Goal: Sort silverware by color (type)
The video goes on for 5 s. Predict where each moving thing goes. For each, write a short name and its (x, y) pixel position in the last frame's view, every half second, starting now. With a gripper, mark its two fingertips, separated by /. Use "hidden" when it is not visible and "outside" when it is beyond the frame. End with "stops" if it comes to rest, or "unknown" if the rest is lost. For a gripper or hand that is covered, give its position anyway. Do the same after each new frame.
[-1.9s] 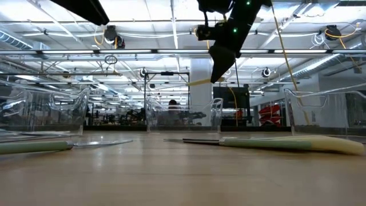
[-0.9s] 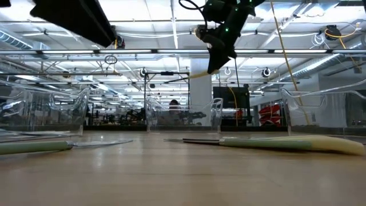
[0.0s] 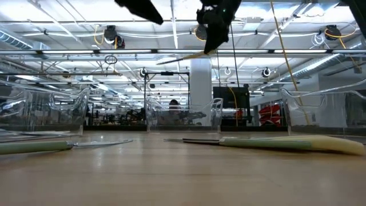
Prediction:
yellow-handled knife: (189, 57) (191, 91) (189, 108) (189, 115) (190, 122) (190, 128) stops
robot's left gripper: (162, 24)/(161, 22) (151, 45)/(150, 42) (143, 38)/(143, 36) (143, 38)/(143, 36) (140, 43)/(139, 41) (131, 42)/(128, 37) (126, 46)/(121, 38) (115, 77)/(110, 71) (111, 89)/(108, 81) (79, 101)/(82, 102) (50, 130)/(54, 141)
robot's right gripper: (203, 53)/(205, 54) (204, 85)/(205, 85) (198, 103)/(200, 102) (198, 104)/(200, 103) (201, 64)/(203, 64) (225, 61)/(226, 60) (247, 74)/(248, 77) (206, 94)/(210, 93) (207, 105)/(208, 101) (201, 108)/(200, 101) (203, 109)/(202, 102)

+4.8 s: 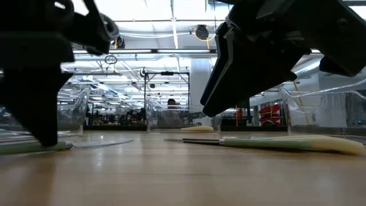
green-handled knife: (57, 146) (58, 146) (64, 147) (71, 147) (75, 146) (78, 147) (79, 147) (80, 147) (86, 144) (89, 143) (107, 137)
robot's left gripper: (51, 128)/(54, 139) (53, 136)/(58, 146) (56, 153)/(57, 161) (69, 153)/(67, 156) (73, 149)/(71, 152) (73, 146)/(70, 150) (74, 145)/(72, 149) (78, 141)/(76, 145) (80, 138)/(77, 142) (83, 134)/(80, 138) (74, 136)/(69, 142)
robot's right gripper: (201, 109)/(200, 102) (209, 110)/(208, 104) (236, 100)/(231, 98) (221, 71)/(219, 74) (162, 92)/(169, 91) (129, 132)/(143, 127) (133, 150)/(140, 148) (136, 149)/(136, 148) (135, 143)/(143, 142) (145, 149)/(156, 147) (160, 149)/(160, 149)

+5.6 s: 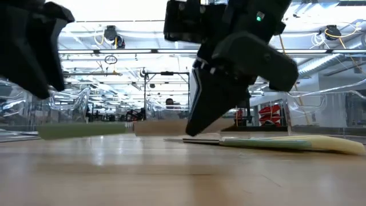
green-handled knife: (135, 128) (139, 89) (160, 50) (180, 43) (170, 34) (157, 6) (157, 4) (157, 3) (206, 1) (257, 23) (307, 45)
robot's left gripper: (64, 89)/(49, 95) (78, 40)/(67, 40) (74, 10)/(64, 6) (80, 8)/(71, 7) (86, 3)/(79, 2) (85, 8)/(75, 7) (84, 1)/(82, 1) outside outside outside outside
robot's right gripper: (186, 130)/(186, 130) (187, 96)/(187, 96) (201, 62)/(201, 62) (214, 53)/(214, 53) (211, 47)/(211, 47) (197, 26)/(197, 26) (197, 27)/(197, 27) (196, 26)/(196, 26) (236, 9)/(236, 9) outside (335, 18)/(335, 18)

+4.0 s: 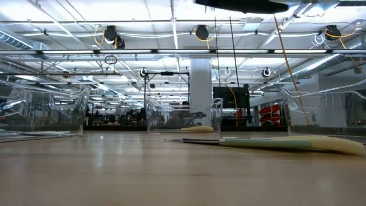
green-handled knife: (206, 1) (257, 23) (307, 45) (352, 65) (356, 76) (355, 96) (357, 125) (358, 135) (358, 135) (356, 136) (355, 136)
robot's left gripper: outside outside outside outside outside outside outside outside (124, 23)/(121, 24) (155, 40)/(155, 41) (159, 52)/(157, 50)
robot's right gripper: (236, 9)/(236, 9) outside (335, 18)/(335, 18) outside outside outside outside outside (332, 32)/(331, 35) (303, 49)/(304, 52) (267, 95)/(268, 95)

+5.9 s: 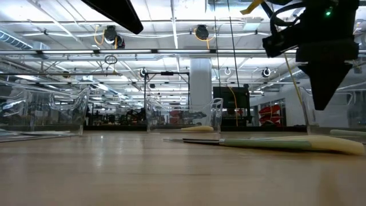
green-handled knife: (240, 142) (240, 142) (240, 142) (240, 142) (230, 143) (219, 144) (215, 144) (211, 141) (210, 140) (208, 141) (207, 140)
robot's left gripper: (141, 30)/(133, 22) (140, 30)/(133, 21) (145, 26)/(139, 17) (145, 26)/(139, 17) (146, 26)/(139, 18) (151, 29)/(145, 21) (152, 28)/(147, 20) (152, 28)/(147, 19) (153, 31)/(147, 24) (166, 105)/(159, 113) (169, 107)/(162, 114)
robot's right gripper: (314, 106)/(314, 105) (336, 109)/(337, 108) (289, 102)/(290, 103) (270, 106)/(271, 109) (268, 152)/(266, 146) (276, 140)/(271, 135) (273, 155)/(271, 149) (272, 151)/(272, 151) (277, 155)/(276, 154) (282, 163)/(281, 160) (281, 162)/(281, 161)

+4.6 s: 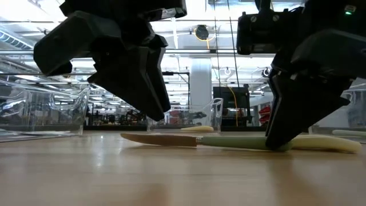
green-handled knife: (207, 141) (206, 140) (206, 140) (206, 140) (206, 140) (206, 140) (211, 136) (239, 111) (270, 68) (271, 61) (255, 55)
robot's left gripper: (166, 106)/(159, 114) (173, 113)/(167, 121) (178, 136)/(172, 146) (166, 124)/(158, 134) (163, 145)/(163, 145) (165, 145)/(165, 145) (166, 145)/(165, 146) (152, 104)/(144, 107) (137, 67)/(121, 68) (160, 45)/(153, 40) (176, 58)/(178, 62)
robot's right gripper: (282, 163)/(280, 159) (282, 163)/(281, 162) (282, 163)/(281, 162) (280, 163)/(279, 161) (278, 164)/(277, 160) (259, 149)/(257, 143) (259, 148)/(259, 147) (292, 113)/(291, 113) (348, 56)/(345, 56) (338, 53)/(333, 53) (318, 49)/(315, 48)

